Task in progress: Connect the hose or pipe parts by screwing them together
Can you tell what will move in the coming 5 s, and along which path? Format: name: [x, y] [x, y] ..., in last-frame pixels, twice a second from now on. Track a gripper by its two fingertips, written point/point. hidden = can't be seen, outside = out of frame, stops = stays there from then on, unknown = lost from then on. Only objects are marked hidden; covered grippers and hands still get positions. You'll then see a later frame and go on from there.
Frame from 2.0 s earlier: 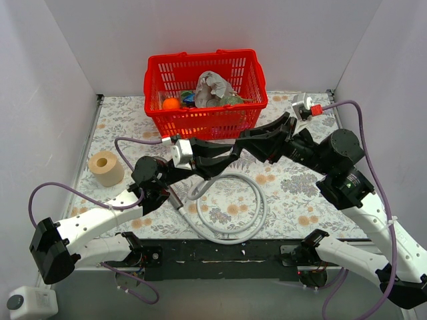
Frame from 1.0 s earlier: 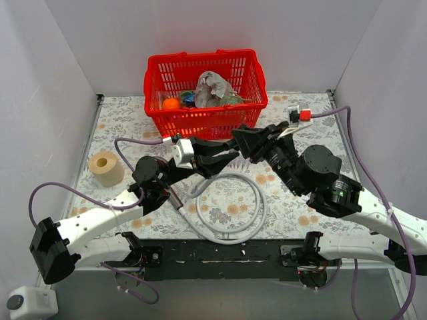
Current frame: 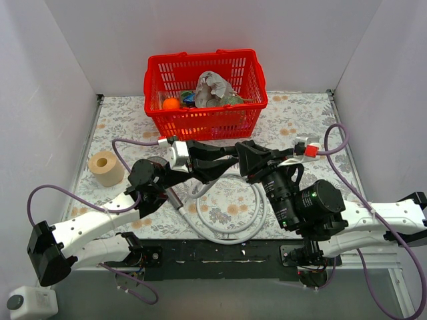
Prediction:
black pipe fitting: [230, 151] [226, 153] [227, 153] [227, 149] [226, 150] [221, 153] [218, 154] [215, 154] [217, 155] [225, 156] [228, 156]
robot's left gripper: [235, 148]/[238, 155] [235, 151]/[237, 158] [238, 153]/[240, 161] [236, 151]/[238, 158] [235, 151]/[238, 158] [232, 153]/[235, 160] [230, 154]/[233, 162] [227, 154]/[230, 161] [228, 156]/[231, 164] [229, 160]/[231, 168] [229, 161]/[231, 169]
robot's right gripper: [235, 146]/[242, 145] [231, 147]/[239, 147] [235, 148]/[243, 148] [234, 144]/[242, 145] [234, 144]/[242, 146] [225, 147]/[238, 150] [224, 147]/[240, 150] [220, 144]/[240, 146] [217, 141]/[240, 140] [227, 133]/[235, 132] [242, 119]/[242, 119]

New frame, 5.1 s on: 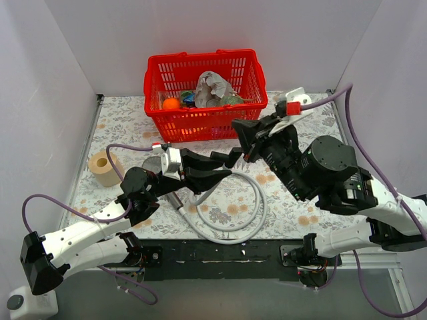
black pipe fitting: [229, 157] [231, 165] [232, 171] [234, 173] [236, 177] [237, 176] [238, 175] [237, 173] [238, 168] [238, 162] [239, 158]
robot's left gripper: [229, 162]/[231, 169] [231, 166]/[233, 174] [233, 172]/[234, 180] [233, 173]/[234, 181] [234, 177]/[234, 185] [233, 179]/[233, 187] [232, 179]/[232, 188] [231, 177]/[232, 185] [232, 171]/[233, 179] [233, 164]/[234, 172] [233, 160]/[236, 168]
robot's right gripper: [233, 120]/[233, 120] [210, 156]/[210, 156] [214, 171]/[214, 171] [215, 168]/[215, 168] [210, 162]/[210, 162] [219, 146]/[219, 146] [231, 148]/[231, 148] [234, 159]/[234, 159] [237, 166]/[237, 166] [240, 170]/[240, 170] [236, 178]/[236, 178]

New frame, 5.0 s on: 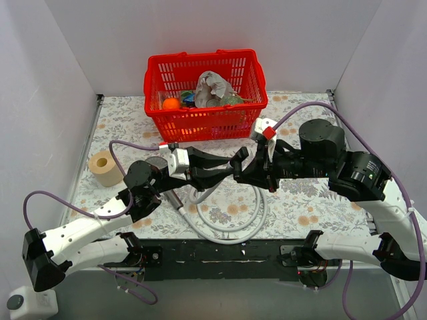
black pipe fitting: [239, 158] [236, 165] [240, 169] [247, 176] [245, 176] [241, 163] [243, 152] [235, 153] [249, 166] [242, 183] [243, 191]
coiled white hose: [225, 205] [225, 205] [225, 205] [225, 206] [225, 206] [225, 205] [225, 205] [225, 205] [225, 205] [223, 201] [219, 198]
robot's left gripper: [234, 160]/[236, 168] [237, 164]/[239, 172] [238, 168]/[240, 175] [239, 177]/[239, 185] [236, 177]/[237, 185] [234, 164]/[236, 172] [237, 154]/[240, 161] [239, 157]/[242, 164] [241, 168]/[243, 175] [232, 184]/[234, 190] [232, 189]/[233, 196]
robot's right gripper: [236, 179]/[236, 179] [223, 177]/[223, 177] [215, 163]/[215, 163] [211, 151]/[211, 151] [244, 151]/[244, 151] [243, 163]/[243, 163] [240, 170]/[240, 170] [229, 159]/[229, 159] [228, 132]/[228, 132] [255, 137]/[264, 133] [255, 172]/[269, 168]

